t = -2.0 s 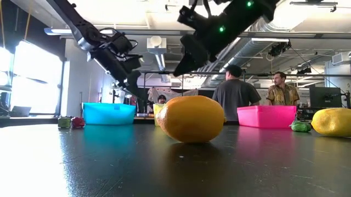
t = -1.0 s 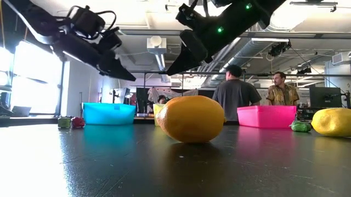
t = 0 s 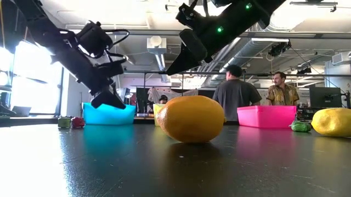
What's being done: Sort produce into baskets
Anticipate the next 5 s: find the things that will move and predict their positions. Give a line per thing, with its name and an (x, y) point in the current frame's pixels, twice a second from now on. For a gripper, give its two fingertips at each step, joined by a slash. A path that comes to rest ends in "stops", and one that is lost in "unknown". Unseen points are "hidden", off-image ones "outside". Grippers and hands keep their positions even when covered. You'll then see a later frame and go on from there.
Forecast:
dark green vegetable: hidden hidden hidden hidden hidden hidden (162, 126) (162, 126) (161, 126) (196, 107) (239, 83)
left gripper: (123, 109)/(126, 107) (131, 97)/(133, 96) (131, 93)/(133, 91) (127, 93)/(129, 90) (122, 94)/(124, 90) (121, 96)/(124, 93) (121, 97)/(123, 94) stops
right gripper: (168, 76)/(166, 73) (168, 79)/(166, 76) (174, 89)/(170, 86) (177, 96)/(172, 93) (177, 102)/(173, 99) (179, 117)/(171, 113) (172, 125)/(170, 123) (165, 126)/(169, 124) (164, 126)/(167, 124) (196, 108)/(199, 106) (237, 86)/(240, 85)

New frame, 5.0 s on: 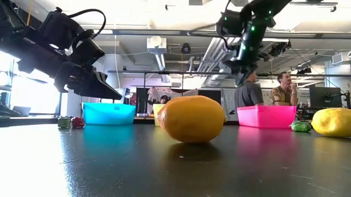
left gripper: (120, 100)/(122, 96) (120, 101)/(122, 97) (120, 101)/(122, 97) (120, 101)/(122, 98) (120, 101)/(122, 98) (120, 101)/(122, 98) (120, 101)/(122, 98) (118, 101)/(121, 98) (116, 101)/(119, 97) (114, 101)/(118, 97) (112, 104)/(115, 100)
right gripper: (237, 86)/(240, 85) (253, 109)/(257, 109) (260, 117)/(268, 116) (261, 114)/(268, 113) (254, 96)/(251, 94) (272, 88)/(265, 86) (307, 88)/(299, 85) (318, 97)/(311, 95) (323, 109)/(318, 106) (328, 120)/(325, 118) (325, 120)/(323, 118)

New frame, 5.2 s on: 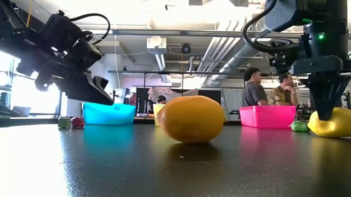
yellow lemon: (332, 122) (266, 99) (209, 87) (178, 92) hidden hidden hidden hidden hidden hidden hidden
left gripper: (112, 105)/(114, 102) (113, 103)/(115, 100) (114, 101)/(117, 98) (116, 100)/(118, 96) (116, 100)/(118, 96) (116, 100)/(118, 96) (114, 104)/(117, 101) (107, 106)/(110, 103) (93, 103)/(99, 101) (78, 100)/(87, 98) (74, 118)/(85, 115)
right gripper: (324, 120)/(322, 118) (261, 96)/(264, 94) (206, 83)/(212, 81) (175, 91)/(180, 89) (178, 102)/(182, 100) (178, 104)/(184, 102) (170, 95)/(171, 93) (169, 87)/(167, 85) (182, 86)/(180, 84) (195, 86)/(193, 83) (198, 85)/(196, 83)

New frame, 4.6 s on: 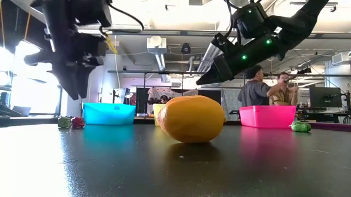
small red pepper: (78, 123) (78, 123) (73, 122) (93, 112) (113, 101) hidden hidden hidden hidden hidden hidden
left gripper: (75, 100)/(84, 98) (73, 123)/(86, 119) (77, 127)/(83, 125) (98, 114)/(102, 112) (119, 101)/(122, 99) (122, 104)/(127, 103) (130, 96)/(133, 95) outside outside outside outside

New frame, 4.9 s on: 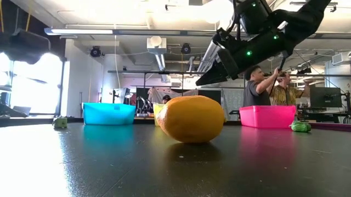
green cucumber: hidden hidden hidden (26, 106) (95, 98) (141, 91) (156, 74) (159, 62) (160, 61) (160, 60) (163, 52)
left gripper: outside outside outside (12, 114)/(22, 108) (83, 108)/(94, 103) (137, 100)/(142, 96) (157, 81)/(157, 77) (161, 70)/(158, 66) (162, 68)/(160, 64) (163, 67)/(161, 64) (165, 68)/(162, 68)
right gripper: (197, 86)/(195, 83) (197, 86)/(196, 83) (197, 86)/(196, 83) (197, 86)/(196, 83) (197, 86)/(196, 83) (197, 86)/(195, 83) (191, 74)/(190, 73) (180, 53)/(182, 62) (162, 47)/(166, 57) (160, 51)/(163, 56) (161, 45)/(164, 49)

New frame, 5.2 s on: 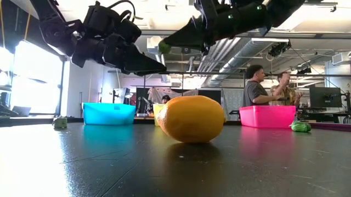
green cucumber: (165, 47) (210, 56) (251, 86) (262, 104) hidden hidden hidden hidden hidden hidden hidden
right gripper: (163, 41)/(166, 44) (207, 55)/(211, 56) (248, 85)/(251, 84) (260, 107)/(263, 106) (258, 119)/(264, 119) (247, 107)/(261, 110) (234, 93)/(251, 95) (226, 81)/(234, 76) (217, 73)/(219, 62) (209, 77)/(211, 61) (204, 74)/(207, 57)

